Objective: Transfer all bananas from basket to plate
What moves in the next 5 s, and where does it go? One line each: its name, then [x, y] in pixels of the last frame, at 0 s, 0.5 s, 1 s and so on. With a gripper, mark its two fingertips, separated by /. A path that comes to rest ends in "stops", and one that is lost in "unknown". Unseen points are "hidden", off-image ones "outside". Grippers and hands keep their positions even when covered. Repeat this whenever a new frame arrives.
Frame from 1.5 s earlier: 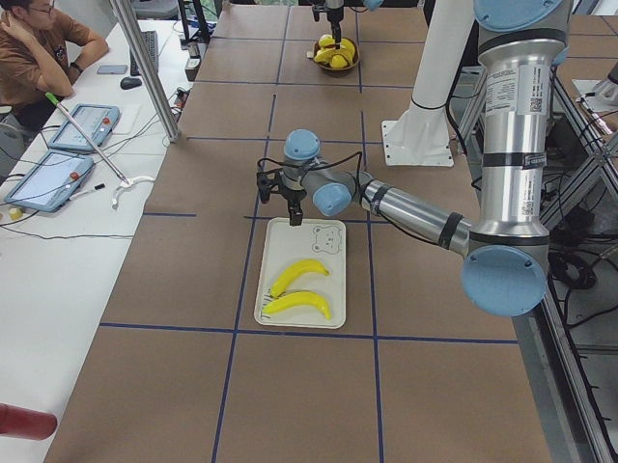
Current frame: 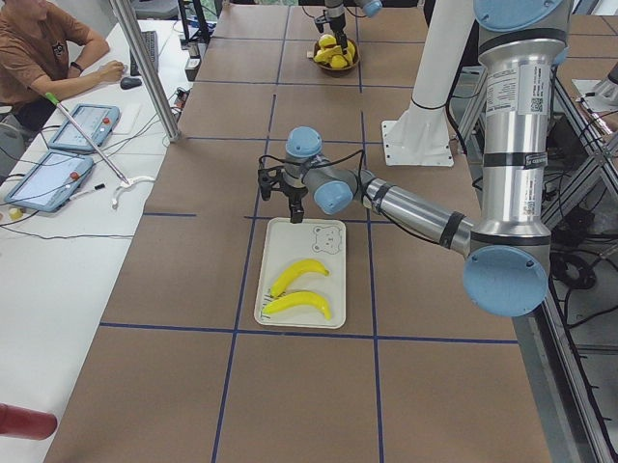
yellow banana with brown marks: [331, 54] [330, 53] [329, 51] [326, 45] [321, 36] [315, 45] [310, 58] [322, 70] [333, 82] [341, 91] [342, 91]
robot's left gripper: [293, 221]/[288, 197] [294, 222]/[289, 197] [294, 224]/[289, 199] [294, 224]/[289, 199] [294, 220]/[289, 195] [288, 188]/[285, 163] [298, 141]/[294, 116] [308, 110]/[302, 85] [313, 100]/[307, 76] [324, 98]/[319, 75] [325, 93]/[323, 83]
robot's right gripper: [345, 56]/[339, 47] [344, 56]/[340, 49] [344, 55]/[341, 51] [341, 51]/[339, 47] [332, 39]/[330, 37] [318, 48]/[317, 46] [322, 71]/[321, 70] [333, 88]/[331, 86] [340, 93]/[338, 92] stops

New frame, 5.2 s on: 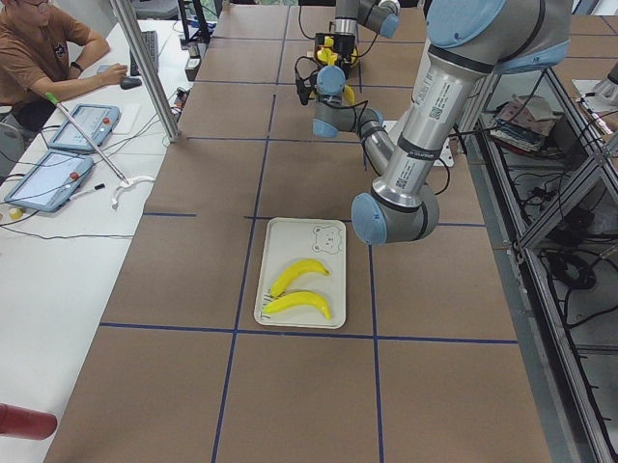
yellow banana with brown marks: [342, 92] [341, 94] [329, 132] [316, 175] [306, 210] [304, 231] [305, 242] [305, 251] [305, 257] stops
robot's left gripper: [325, 93]/[323, 84] [324, 96]/[322, 87] [309, 124]/[307, 116] [302, 170]/[300, 163] [300, 217]/[298, 210] [298, 235]/[297, 228] [299, 250]/[297, 243] [299, 258]/[297, 251] [295, 256]/[290, 235] [290, 229]/[285, 207] [289, 206]/[285, 184]
robot's right gripper: [341, 93]/[338, 92] [343, 88]/[339, 87] [342, 85]/[338, 84] [340, 84]/[337, 83] [337, 84]/[334, 82] [330, 83]/[329, 79] [329, 83]/[328, 79] [329, 83]/[327, 79] [329, 78]/[328, 74] [328, 62]/[329, 57] [332, 47]/[333, 40]

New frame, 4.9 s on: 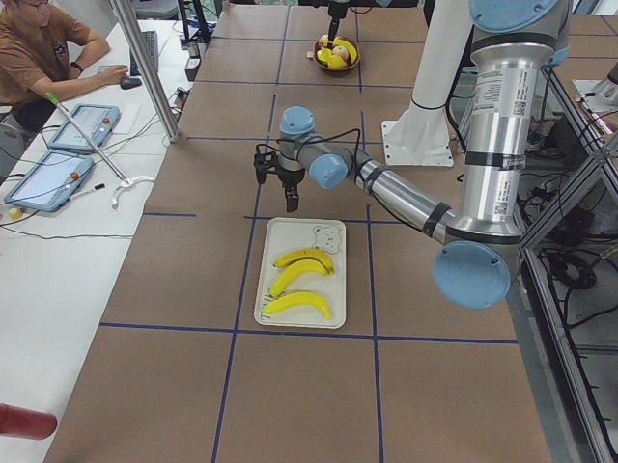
bright yellow banana: [341, 45] [341, 45] [341, 45] [341, 45] [341, 45] [341, 45] [340, 43] [339, 36] [337, 29] [322, 35] [307, 41]
robot's left gripper: [289, 209]/[286, 187] [287, 195]/[282, 172] [290, 187]/[284, 164] [290, 185]/[285, 162] [291, 185]/[285, 162] [291, 185]/[285, 163] [291, 186]/[285, 163] [292, 185]/[286, 162] [292, 184]/[286, 161] [294, 166]/[290, 143] [303, 135]/[304, 111]
robot's right gripper: [330, 49]/[332, 41] [333, 41]/[334, 35] [335, 40]/[337, 34] [338, 41]/[340, 34] [335, 45]/[337, 38] [334, 47]/[336, 40] [334, 47]/[335, 42] [332, 41]/[334, 38] [331, 30]/[333, 29] [314, 37]/[316, 36] [297, 47]/[300, 45]

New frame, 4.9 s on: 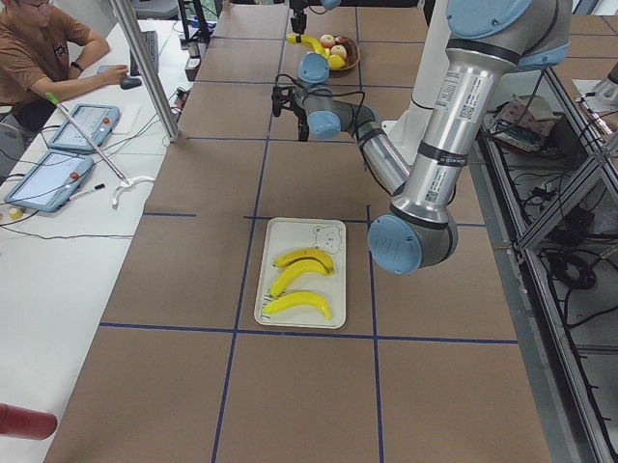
bright yellow banana: [307, 41] hidden hidden hidden [311, 83] [315, 83] stops
robot's left gripper: [301, 139]/[301, 116] [309, 117]/[313, 93] [312, 106]/[319, 82] [315, 100]/[324, 76] [323, 96]/[331, 74] [322, 99]/[331, 77] [322, 99]/[330, 77] [324, 98]/[333, 76] [328, 97]/[337, 74] [330, 96]/[338, 76] [333, 90]/[337, 79]
robot's right gripper: [299, 44]/[302, 43] [296, 65]/[300, 64] [301, 78]/[305, 76] [306, 85]/[310, 82] [307, 86]/[311, 83] [310, 84]/[314, 81] [314, 87]/[319, 83] stops

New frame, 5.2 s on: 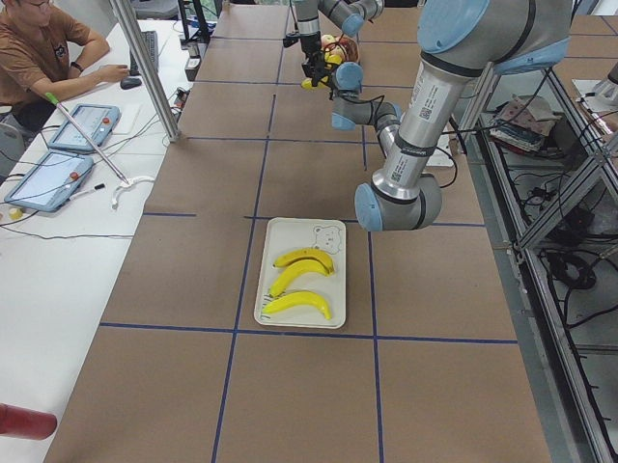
bright yellow banana: [320, 83] [320, 88] [320, 93] [312, 106] [296, 128] [291, 165] [290, 203] [296, 221] [301, 229] [306, 233] [310, 236]
robot's left gripper: [333, 89]/[337, 78] [334, 89]/[337, 79] [332, 90]/[335, 81] [322, 100]/[325, 90] [306, 126]/[308, 115] [292, 167]/[293, 156] [300, 202]/[300, 193] [307, 220]/[307, 210] [307, 229]/[306, 220] [311, 228]/[310, 206] [308, 224]/[311, 205]
robot's right gripper: [315, 87]/[319, 84] [311, 85]/[320, 78] [307, 75]/[317, 68] [298, 54]/[308, 49] [293, 40]/[302, 35] [291, 30]/[298, 25] [291, 28]/[298, 23] [291, 28]/[297, 22] [290, 28]/[297, 22] [290, 27]/[297, 21] [295, 22]/[298, 14]

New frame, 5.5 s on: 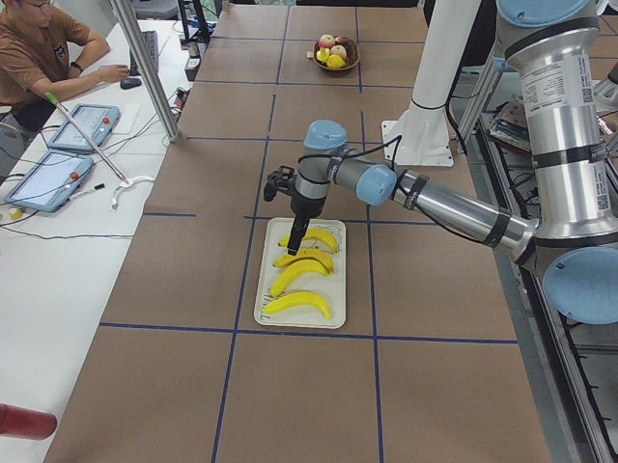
robot's left gripper: [292, 254]/[300, 231] [274, 311]/[284, 281] [280, 327]/[287, 294] [287, 328]/[292, 294] [288, 329]/[292, 294] [288, 331]/[292, 296] [287, 331]/[291, 296] [289, 334]/[293, 299] [292, 343]/[295, 307] stops
robot's right gripper: [298, 7]/outside outside outside outside stops

